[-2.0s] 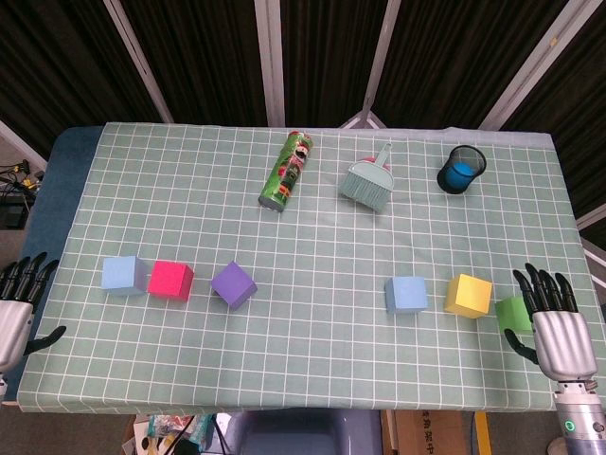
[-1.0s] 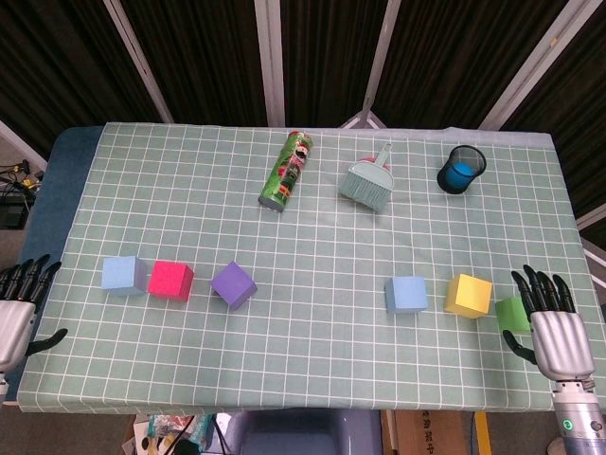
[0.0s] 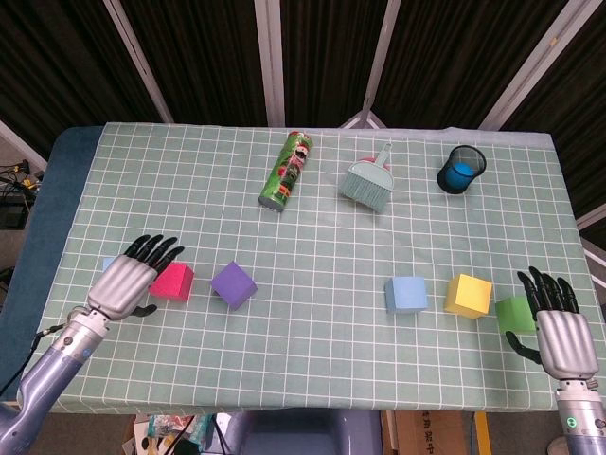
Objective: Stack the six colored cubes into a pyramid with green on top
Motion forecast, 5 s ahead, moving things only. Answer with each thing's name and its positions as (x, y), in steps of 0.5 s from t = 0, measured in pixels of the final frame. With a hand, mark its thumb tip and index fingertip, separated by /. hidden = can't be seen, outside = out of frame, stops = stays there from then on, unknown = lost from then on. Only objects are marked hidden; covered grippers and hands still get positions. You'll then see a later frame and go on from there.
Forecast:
purple cube: (234, 285) (234, 285) (235, 285) (239, 282) (239, 278) (251, 273) (276, 263) (293, 255) stops
left robot hand: (156, 306)/(185, 247) (198, 303)/(231, 250) (229, 302)/(264, 252) (234, 298)/(267, 248) (231, 293)/(263, 242) (246, 287)/(271, 231) (273, 279)/(287, 218) (292, 273)/(302, 212) (299, 270)/(302, 210) stops

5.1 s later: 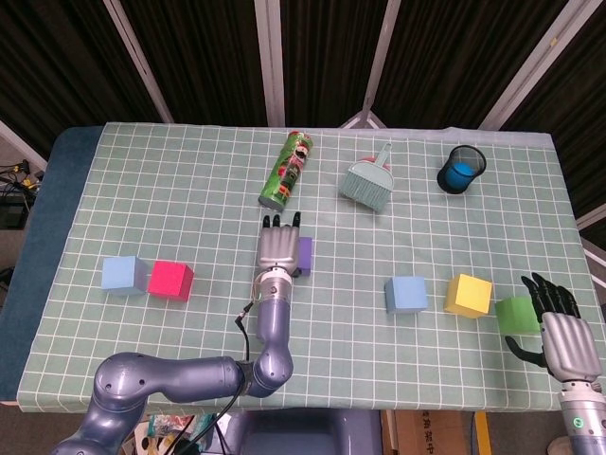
left robot hand: (300, 270)/(298, 212) (296, 271)/(295, 213) (295, 274)/(297, 215) (291, 276)/(295, 217) (285, 279)/(290, 219) (285, 283)/(291, 223) (287, 286)/(295, 227) (274, 284)/(282, 223) (256, 278)/(264, 215) (211, 278)/(228, 216) (172, 294)/(194, 233)

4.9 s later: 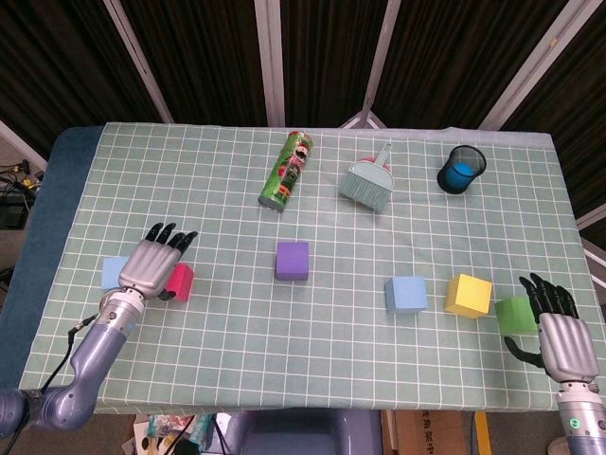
red cube: (170, 281) (170, 281) (170, 281) (174, 279) (190, 270) (225, 263) (250, 263) (258, 258) (264, 254) (256, 254) (245, 255)
left robot hand: (175, 294)/(197, 232) (159, 296)/(183, 236) (163, 299)/(187, 241) (170, 296)/(193, 239) (188, 286)/(208, 228) (225, 277)/(242, 222) (254, 277)/(270, 221) (261, 274)/(276, 216) (267, 270)/(278, 211) (259, 269)/(265, 210) (249, 269)/(256, 211)

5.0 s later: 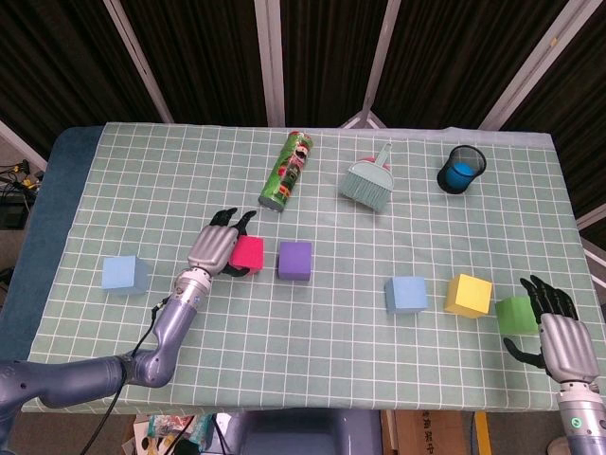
red cube: (245, 255) (229, 257) (225, 256) (231, 255) (250, 257) (258, 259) (261, 260) stops
left robot hand: (249, 269)/(256, 211) (236, 272)/(241, 213) (227, 273)/(234, 214) (232, 269)/(238, 213) (251, 271)/(258, 216) (258, 273)/(268, 218) (262, 273)/(272, 218) stops

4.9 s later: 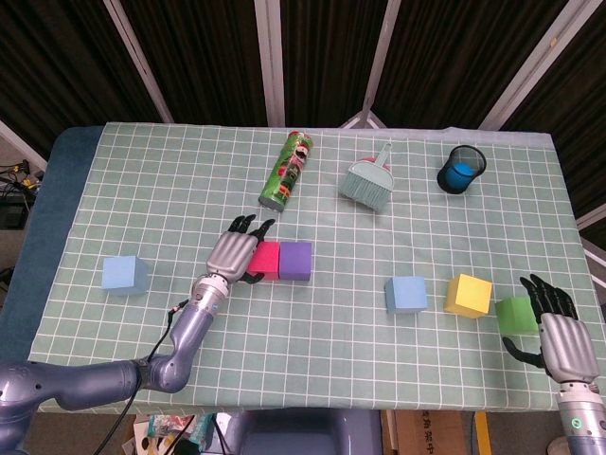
light blue cube: (406, 295) (406, 295) (406, 295) (406, 295) (406, 295) (406, 295) (406, 295) (406, 295) (406, 295) (398, 294) (379, 280)
left robot hand: (264, 274)/(275, 220) (266, 274)/(276, 220) (263, 279)/(276, 222) (257, 274)/(269, 215) (226, 271)/(234, 205) (176, 281)/(175, 211) (160, 280)/(155, 207) (158, 278)/(152, 205) stops
right robot hand: (503, 337)/(521, 278) (503, 338)/(521, 278) (502, 337)/(521, 278) (503, 338)/(521, 278) (503, 339)/(519, 279) (489, 335)/(498, 273) (438, 329)/(429, 271) (416, 317)/(404, 261) (412, 312)/(401, 258) (399, 309)/(390, 254) (380, 294)/(374, 240)

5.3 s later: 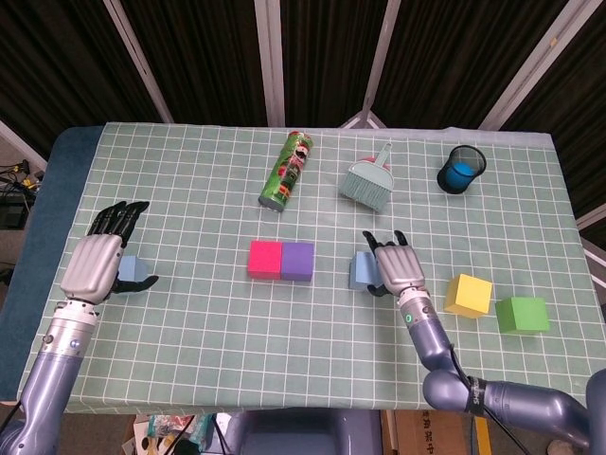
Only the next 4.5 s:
light blue cube: (368, 271) (358, 265) (349, 262) (345, 263) (341, 264) (334, 264) (331, 264) stops
right robot hand: (368, 285)/(364, 231) (357, 280)/(350, 226) (348, 277)/(342, 223) (344, 277)/(338, 223) (340, 278)/(334, 224) (333, 279)/(326, 225) (329, 278)/(324, 225) stops

